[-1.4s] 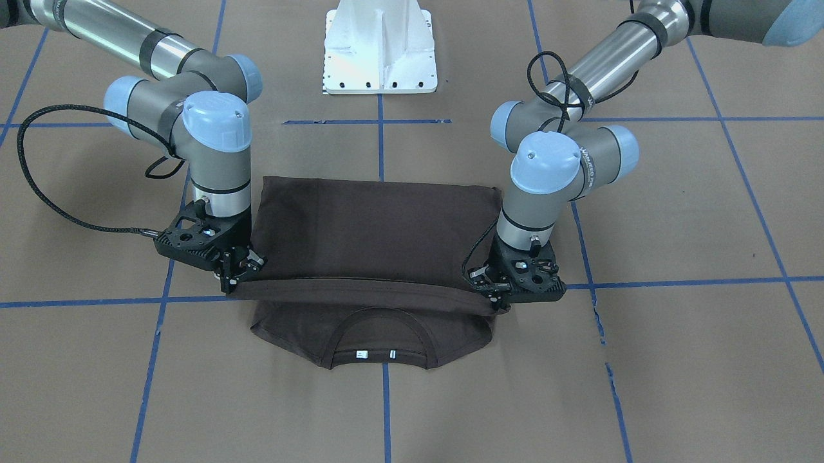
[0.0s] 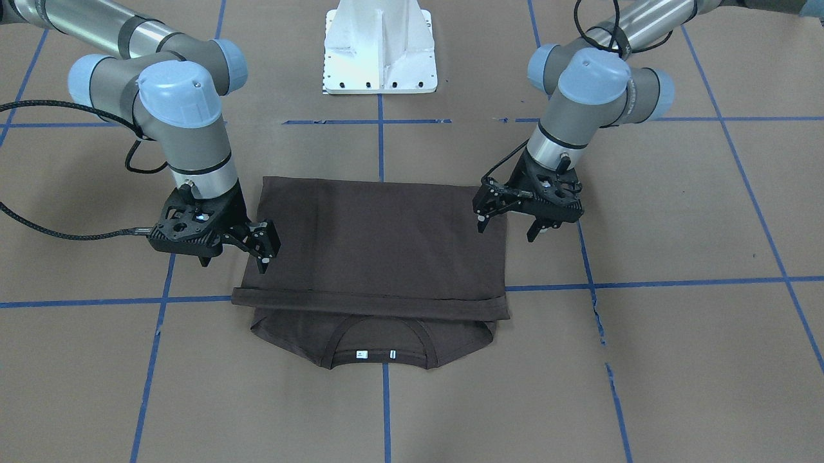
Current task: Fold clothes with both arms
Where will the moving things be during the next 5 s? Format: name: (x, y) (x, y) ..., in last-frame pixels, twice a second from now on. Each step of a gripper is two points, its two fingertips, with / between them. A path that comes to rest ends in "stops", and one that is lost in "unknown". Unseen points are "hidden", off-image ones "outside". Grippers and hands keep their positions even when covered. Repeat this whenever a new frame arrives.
dark brown T-shirt: (376, 268) (376, 268) (376, 268) (376, 268) (377, 268) (408, 285) (429, 308) (450, 330) stops
robot's left gripper: (526, 240)/(481, 231) (517, 216)/(486, 212) (507, 208)/(484, 206) (496, 201)/(478, 199) (485, 199)/(484, 199) (538, 253)/(537, 253) (564, 352)/(563, 352) (613, 388)/(592, 384) (639, 364)/(588, 351) (636, 354)/(585, 339) (635, 353)/(585, 337)
robot's right gripper: (262, 271)/(210, 265) (262, 268)/(209, 263) (260, 270)/(207, 264) (259, 270)/(206, 265) (259, 270)/(206, 265) (258, 271)/(205, 265) (258, 270)/(205, 265) (277, 261)/(225, 257) (325, 268)/(279, 265) (343, 296)/(309, 293) (352, 309)/(324, 307)

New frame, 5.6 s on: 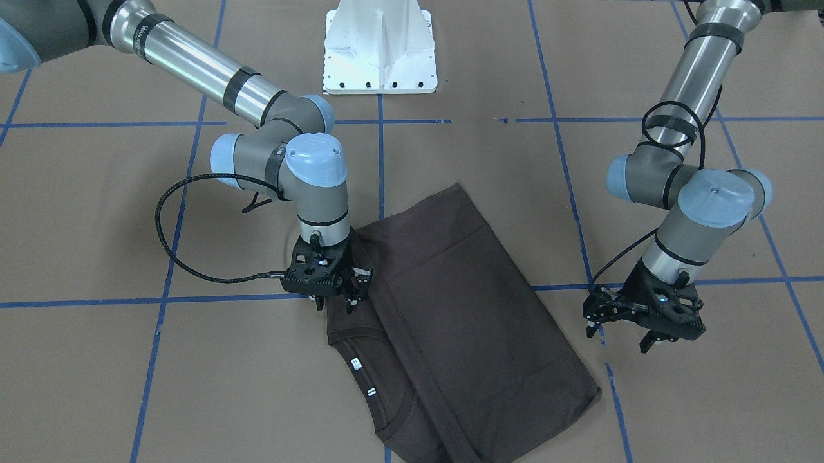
dark brown T-shirt: (453, 333) (453, 333) (450, 332) (413, 312) (377, 293) (356, 281) (346, 274) (336, 267) stops
robot's left gripper: (639, 349)/(590, 335) (639, 349)/(590, 335) (639, 349)/(590, 335) (638, 349)/(589, 334) (635, 342)/(586, 327) (631, 334)/(583, 319) stops
robot's right gripper: (349, 313)/(322, 310) (350, 312)/(323, 309) (339, 312)/(335, 311) (336, 303)/(335, 303) (293, 243)/(292, 243) (254, 202)/(253, 202) (278, 183)/(248, 185) (306, 158)/(264, 164) (301, 157)/(286, 160) (304, 153)/(292, 156) (305, 152)/(293, 154)

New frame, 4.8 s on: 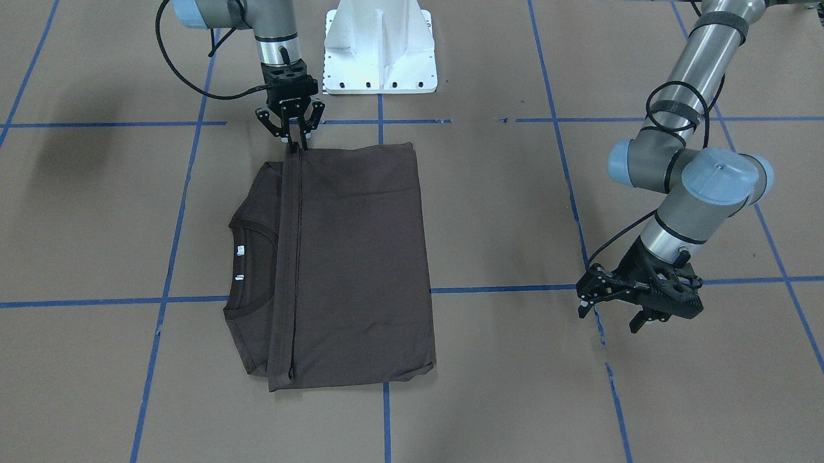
robot's right gripper: (305, 152)/(293, 154) (304, 152)/(293, 154) (300, 153)/(297, 154) (300, 151)/(300, 151) (298, 149)/(288, 151) (297, 148)/(286, 150) (307, 146)/(295, 147) (303, 149)/(292, 150) (299, 151)/(293, 151) (288, 156)/(288, 156) (269, 150)/(269, 150)

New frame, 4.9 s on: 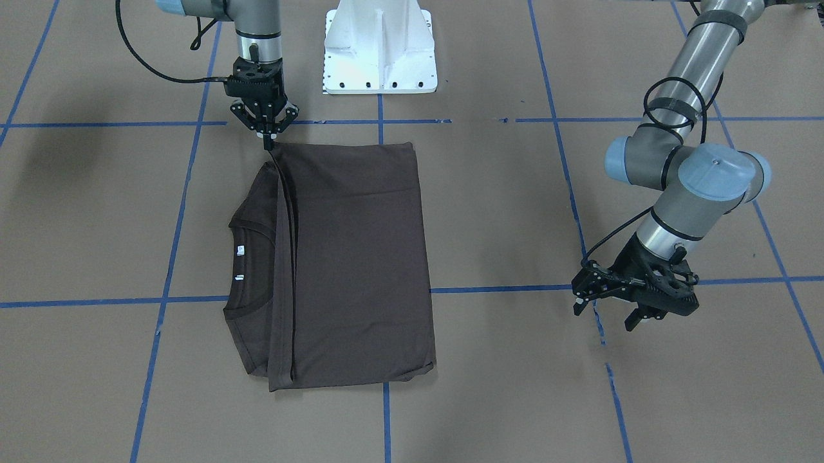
robot's left gripper: (624, 327)/(576, 313) (624, 328)/(577, 313) (623, 327)/(575, 312) (612, 320)/(565, 306) (541, 251)/(501, 237) (465, 169)/(433, 163) (419, 147)/(398, 146) (413, 149)/(392, 148) (411, 148)/(390, 147) (408, 145)/(387, 144) (400, 145)/(389, 145)
robot's right gripper: (270, 151)/(269, 151) (265, 144)/(265, 144) (283, 134)/(266, 133) (281, 144)/(235, 146) (275, 145)/(232, 150) (263, 142)/(223, 147) stops

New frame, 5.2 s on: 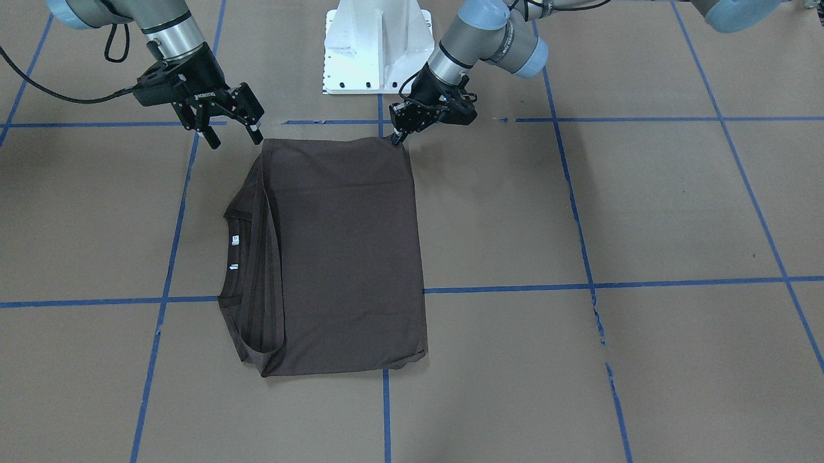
robot's right gripper: (259, 145)/(220, 149) (258, 154)/(223, 154) (273, 174)/(241, 169) (270, 184)/(237, 177) (276, 176)/(246, 168) (279, 170)/(252, 163) (277, 168)/(254, 161) (276, 168)/(254, 162) (272, 168)/(262, 164) (270, 165)/(270, 165) (269, 168)/(249, 161)

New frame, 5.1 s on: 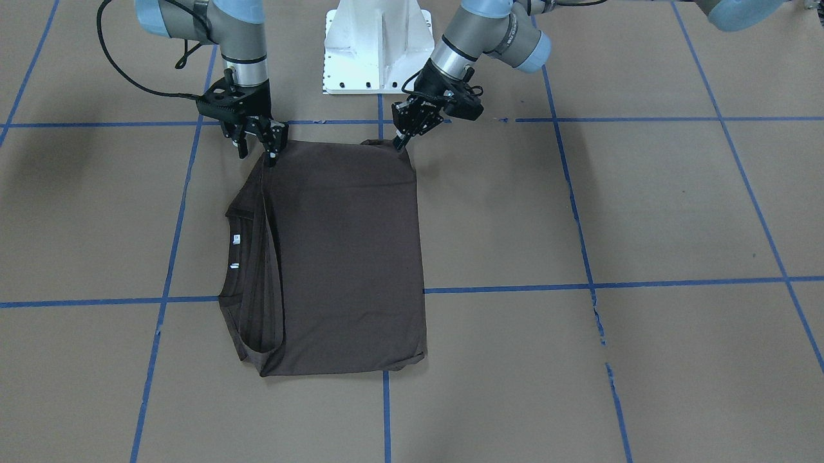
dark brown T-shirt: (328, 257) (328, 257) (328, 257) (328, 257) (328, 257) (328, 257) (330, 248) (332, 239) (334, 230) (344, 207) (354, 185)
robot's left gripper: (397, 150)/(396, 150) (396, 149)/(395, 149) (396, 149)/(395, 149) (396, 149)/(396, 148) (396, 147)/(395, 147) (395, 147)/(394, 147) (395, 144)/(394, 144) (394, 131)/(393, 130) (401, 108)/(400, 108) (420, 50)/(419, 50) (426, 47)/(425, 46)
robot's right gripper: (271, 167)/(246, 159) (281, 162)/(244, 152) (283, 161)/(250, 151) (282, 161)/(252, 153) (281, 162)/(259, 156) (273, 161)/(267, 160) (270, 161)/(269, 161) (275, 152)/(274, 152) (281, 123)/(280, 123) (277, 75)/(277, 75) (280, 64)/(279, 63)

